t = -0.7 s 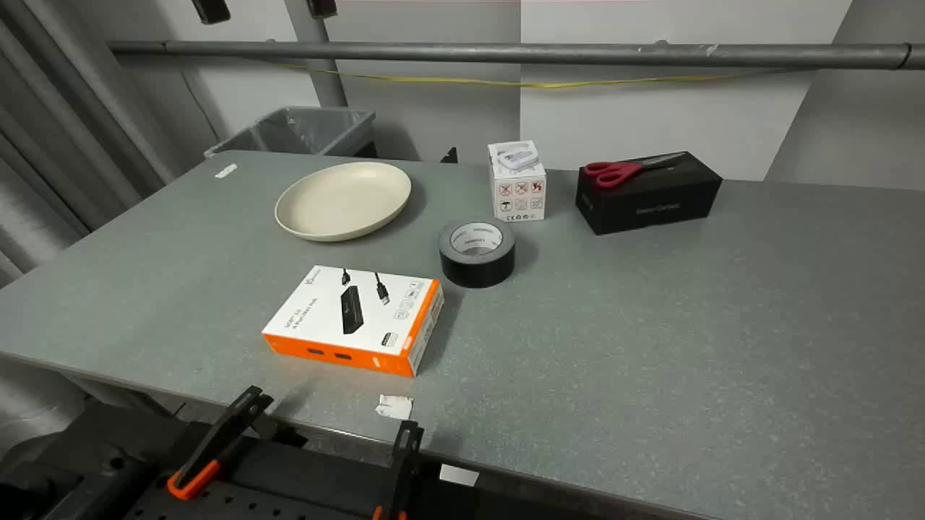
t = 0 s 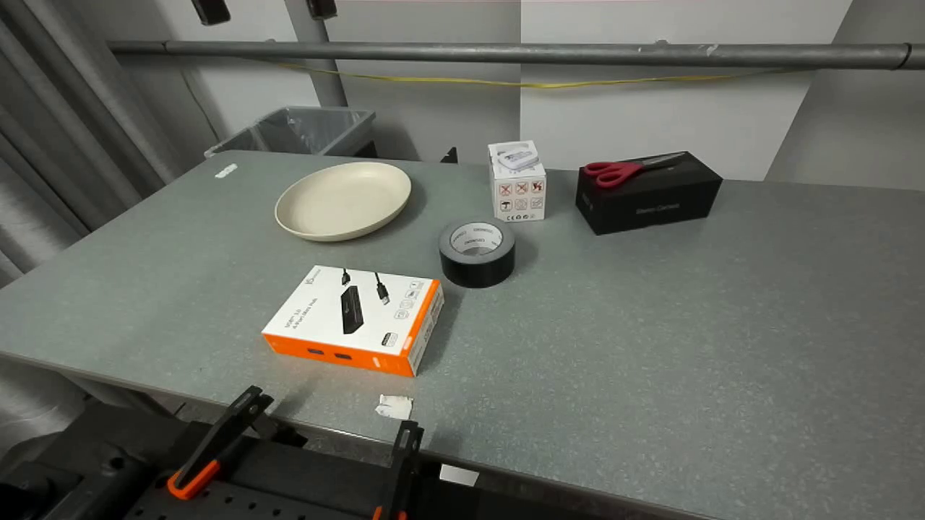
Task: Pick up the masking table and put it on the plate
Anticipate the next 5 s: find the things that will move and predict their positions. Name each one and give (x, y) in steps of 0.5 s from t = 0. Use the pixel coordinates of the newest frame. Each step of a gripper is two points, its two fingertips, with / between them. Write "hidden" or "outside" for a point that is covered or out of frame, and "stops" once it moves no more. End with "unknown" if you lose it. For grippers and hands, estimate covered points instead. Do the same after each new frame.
black tape roll: (477, 253) (477, 253) (477, 253) (477, 253) (477, 253) (477, 253) (475, 243) (447, 202) (424, 188) (391, 179) (352, 168)
gripper: (328, 12)/(228, 20) (378, 56)/(292, 58) (445, 141)/(377, 133) (447, 146)/(382, 137) (459, 222)/(412, 208) (467, 238)/(426, 225) (464, 235)/(446, 229) (434, 192)/(422, 189) (400, 178)/(388, 175) (392, 178)/(380, 175) (333, 160)/(321, 158)

